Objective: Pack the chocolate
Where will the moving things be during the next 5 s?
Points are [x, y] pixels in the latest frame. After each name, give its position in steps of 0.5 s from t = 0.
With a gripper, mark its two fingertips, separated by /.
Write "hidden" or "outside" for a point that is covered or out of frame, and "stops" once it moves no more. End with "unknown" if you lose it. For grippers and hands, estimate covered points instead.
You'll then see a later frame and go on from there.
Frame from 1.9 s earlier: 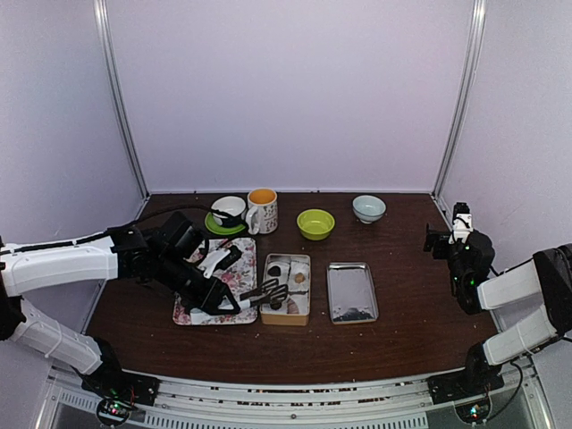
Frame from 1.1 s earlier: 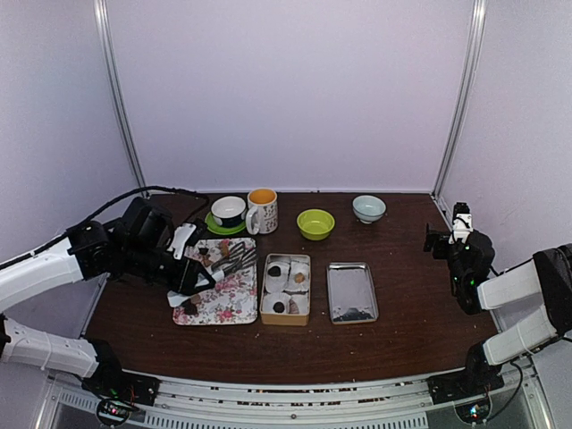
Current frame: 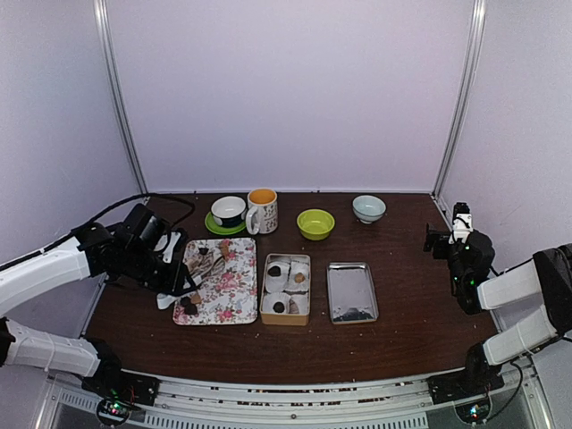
white-handled slotted tongs: [189, 280] [190, 281] [179, 289] [176, 293] [174, 295] [173, 294] [173, 292] [173, 290] [173, 288] stops
robot's left gripper: [181, 285]/[194, 287] [183, 286]/[196, 287] [168, 296]/[183, 297] [166, 300]/[181, 301] [167, 301]/[180, 302] [168, 299]/[178, 300] [168, 297]/[177, 298] [167, 296]/[179, 297] [164, 293]/[178, 294] [167, 292]/[179, 293] [169, 290]/[179, 290]

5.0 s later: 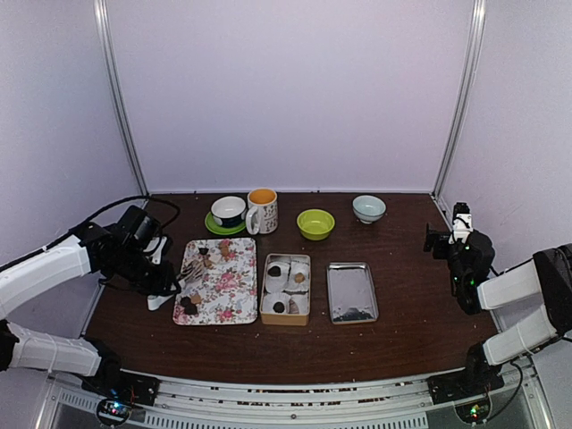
white-handled slotted tongs: [175, 284] [195, 283] [238, 292] [255, 299] [258, 301] [258, 306] [257, 306] [251, 296] [234, 285] [206, 280] [192, 289]
brown chocolate piece: [196, 269] [224, 267] [276, 279] [294, 287] [297, 289] [297, 296] [299, 303] stops
robot's left gripper: [169, 290]/[179, 290] [189, 289]/[197, 289] [235, 302]/[242, 305] [247, 305]/[254, 307] [250, 306]/[257, 308] [250, 310]/[257, 312] [248, 312]/[256, 315] [242, 300]/[251, 304] [229, 291]/[238, 294] [198, 285]/[210, 287] [184, 295]/[196, 297]
robot's right gripper: [429, 224]/[460, 225] [429, 224]/[460, 225] [429, 224]/[460, 225] [429, 224]/[460, 225] [429, 224]/[460, 225] [429, 224]/[460, 225] [430, 222]/[462, 223] [423, 217]/[455, 216] [409, 227]/[441, 223] [405, 240]/[436, 242] [382, 261]/[413, 261]

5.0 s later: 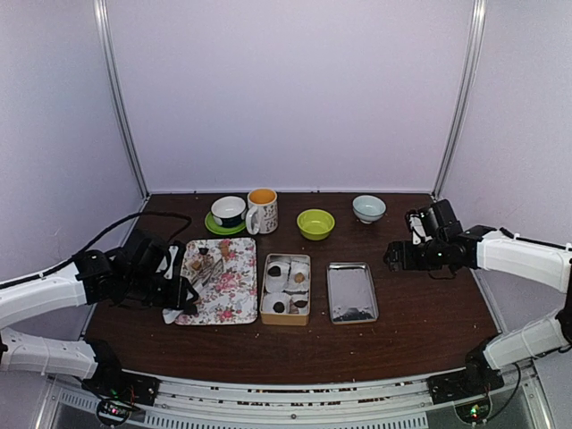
white-handled slotted tongs: [191, 289] [197, 295] [207, 293] [213, 296] [216, 299] stops
bear-print tin lid: [352, 292] [352, 292] [352, 292] [352, 292] [353, 292] [355, 291] [355, 279] [354, 267] [358, 261] [356, 259] [353, 256]
robot's left gripper: [185, 295]/[196, 296] [189, 301]/[200, 302] [200, 299]/[211, 299] [197, 298]/[217, 298] [191, 282]/[213, 282] [198, 285]/[219, 286] [215, 286]/[234, 287] [229, 282]/[244, 283] [240, 278]/[244, 279] [253, 277]/[254, 277] [269, 291]/[270, 291]
robot's right gripper: [384, 259]/[415, 259] [354, 273]/[380, 271] [326, 287]/[346, 286] [321, 290]/[336, 289] [322, 295]/[333, 294] [332, 293]/[334, 293] [340, 275]/[340, 275] [342, 263]/[342, 263] [348, 259]/[348, 259] [347, 258]/[347, 258] [346, 255]/[347, 255]

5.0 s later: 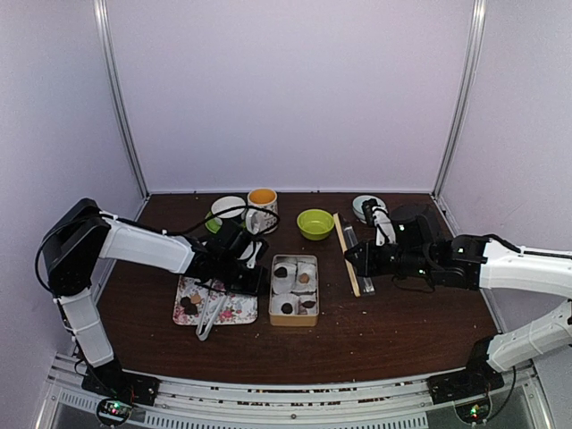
bear-print tin lid: [353, 256] [336, 243] [319, 231] [302, 219] [295, 208] [295, 208] [301, 220] [305, 241] [305, 264] [306, 279] [307, 281]
robot's left gripper: [269, 291]/[270, 291] [276, 293]/[277, 293] [253, 267]/[264, 267] [268, 232]/[278, 228] [276, 224]/[277, 219] [274, 220]/[273, 218] [275, 229]/[275, 227] [281, 248]/[281, 246] [282, 270]/[284, 268] [283, 283]/[285, 282] [284, 284]/[286, 283]
robot's right gripper: [346, 255]/[347, 255] [341, 251]/[342, 251] [321, 238]/[321, 238] [310, 214]/[310, 214] [316, 188]/[316, 188] [313, 196]/[313, 196] [318, 214]/[317, 218] [315, 248]/[317, 251] [310, 272]/[315, 274] [312, 286]/[320, 288] [314, 284]/[327, 285]

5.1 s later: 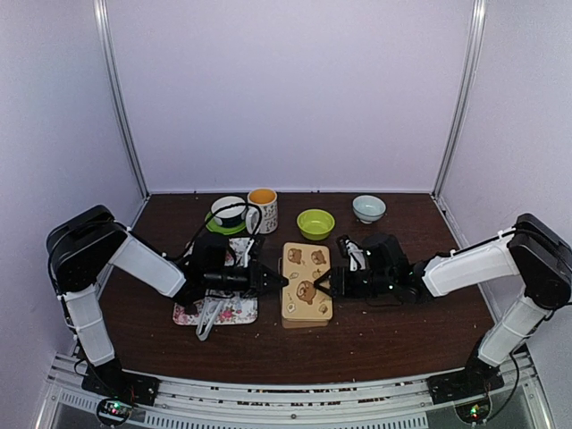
bear-print tin lid: [307, 282] [305, 282] [303, 285] [303, 285] [303, 285] [301, 289] [298, 294] stops
tan tin with paper cups: [304, 291] [304, 291] [304, 291] [304, 291] [304, 291] [301, 295] [298, 300] stops
robot's left gripper: [284, 283]/[286, 282] [282, 285]/[284, 283] [271, 285]/[281, 281] [268, 278]/[282, 274] [273, 276]/[285, 273] [280, 275]/[289, 272] [286, 279]/[294, 277] [288, 279]/[297, 277] [275, 264]/[291, 264] [267, 292]/[282, 294] [252, 302]/[272, 304]
robot's right gripper: [315, 284]/[329, 286] [314, 285]/[331, 285] [312, 282]/[330, 281] [311, 263]/[335, 262] [303, 254]/[323, 253] [299, 257]/[312, 256] [316, 278]/[327, 277] [316, 269]/[331, 269] [313, 266]/[329, 267] [312, 267]/[326, 268] [313, 271]/[323, 272]

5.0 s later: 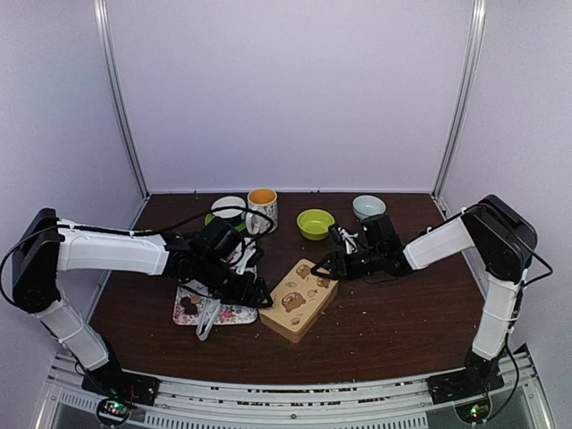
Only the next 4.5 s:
bear-print tin lid: [299, 296] [299, 296] [301, 298] [302, 299] [308, 299] [314, 299] [314, 299] [314, 299] [318, 298] [320, 298]
tan tin with paper cups: [299, 302] [299, 302] [301, 304] [302, 304] [308, 305] [314, 306] [314, 306] [314, 305] [318, 304] [320, 304]
robot's left gripper: [252, 302]/[272, 304] [260, 308]/[278, 309] [268, 307]/[285, 307] [273, 303]/[289, 303] [265, 293]/[284, 295] [263, 292]/[272, 294] [273, 299]/[274, 299] [282, 311]/[282, 311] [291, 311]/[292, 311] [310, 319]/[310, 320]
robot's right gripper: [313, 271]/[324, 272] [314, 271]/[321, 272] [321, 273]/[325, 274] [323, 274]/[326, 275] [338, 277]/[346, 279] [338, 267]/[348, 268] [324, 266]/[324, 266] [325, 265]/[326, 265] [331, 278]/[332, 278] [337, 298]/[337, 298]

